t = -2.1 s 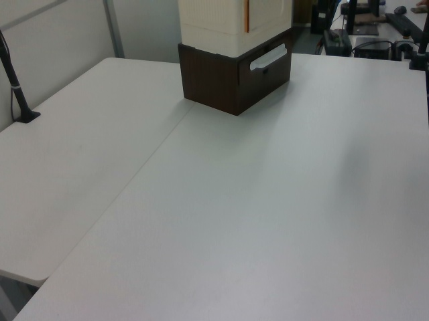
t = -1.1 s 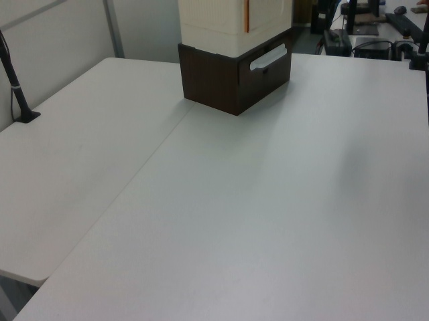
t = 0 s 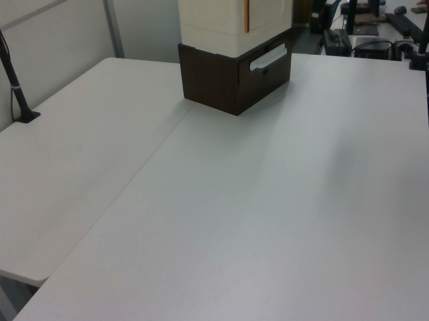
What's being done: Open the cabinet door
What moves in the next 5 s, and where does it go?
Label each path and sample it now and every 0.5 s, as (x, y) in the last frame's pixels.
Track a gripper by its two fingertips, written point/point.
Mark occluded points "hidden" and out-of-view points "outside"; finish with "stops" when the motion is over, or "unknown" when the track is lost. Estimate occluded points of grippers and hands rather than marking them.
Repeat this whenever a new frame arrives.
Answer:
cream cabinet door with orange handle: (267, 15) (267, 15) (267, 15) (267, 15) (267, 15) (267, 15) (268, 15) (270, 15) (276, 16) (286, 18) (300, 17)
gripper: (320, 14)/(315, 25) (287, 10)/(280, 16) (265, 2)/(256, 5) (258, 3)/(249, 6) outside (252, 1)/(244, 3) (247, 2)/(245, 2) (251, 2)/(248, 2) (269, 4)/(267, 5) (284, 6)/(282, 7) (320, 6)/(315, 11)

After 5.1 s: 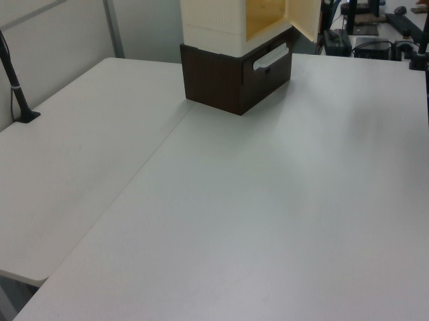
cream cabinet door with orange handle: (304, 16) (310, 16) (313, 15) (314, 15) (314, 15) (316, 14) (323, 13) stops
gripper: (327, 4)/(322, 9) outside outside outside outside outside outside outside outside outside (325, 24)/(314, 34)

